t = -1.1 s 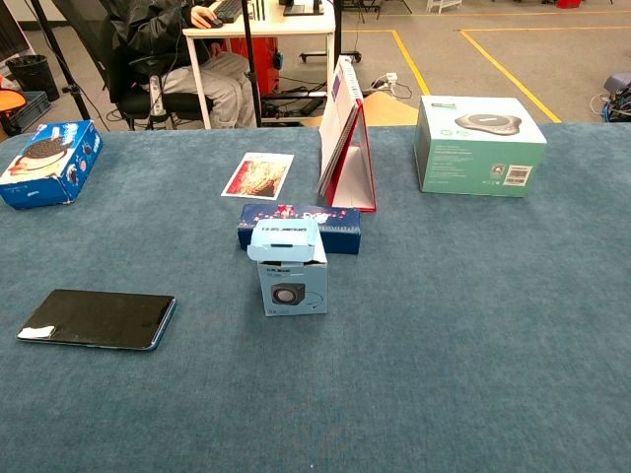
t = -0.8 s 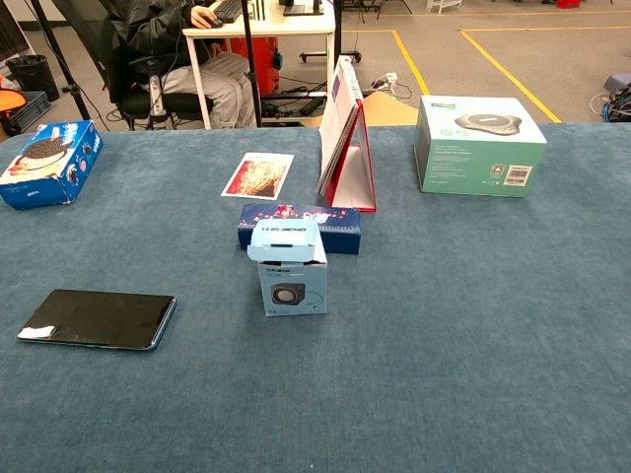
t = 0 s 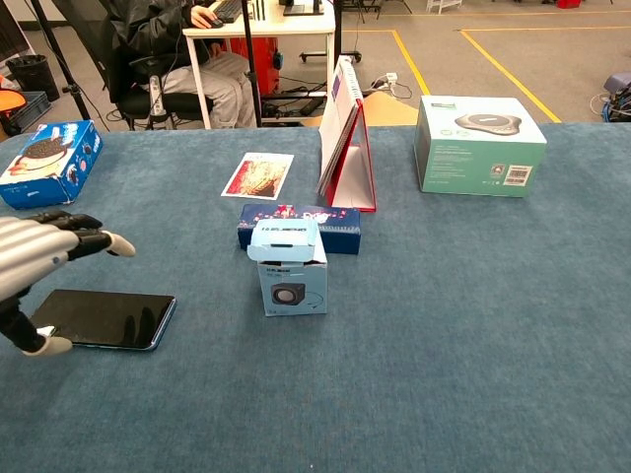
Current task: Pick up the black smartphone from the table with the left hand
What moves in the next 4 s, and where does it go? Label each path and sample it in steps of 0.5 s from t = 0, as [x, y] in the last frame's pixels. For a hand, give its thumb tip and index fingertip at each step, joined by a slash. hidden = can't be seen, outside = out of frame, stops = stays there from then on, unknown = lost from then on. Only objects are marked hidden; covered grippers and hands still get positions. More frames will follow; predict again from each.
black smartphone with blue back: [100, 319] [100, 319] [100, 319] [103, 313] [110, 299] [147, 263] [122, 252] [115, 277] [100, 276]
left robot hand: [70, 345]/[133, 253] [109, 354]/[163, 279] [117, 358]/[167, 292] [120, 348]/[165, 282] [125, 323]/[162, 252] [143, 259]/[162, 188] [103, 223]/[123, 178] [96, 247]/[121, 208] [83, 258]/[103, 216]

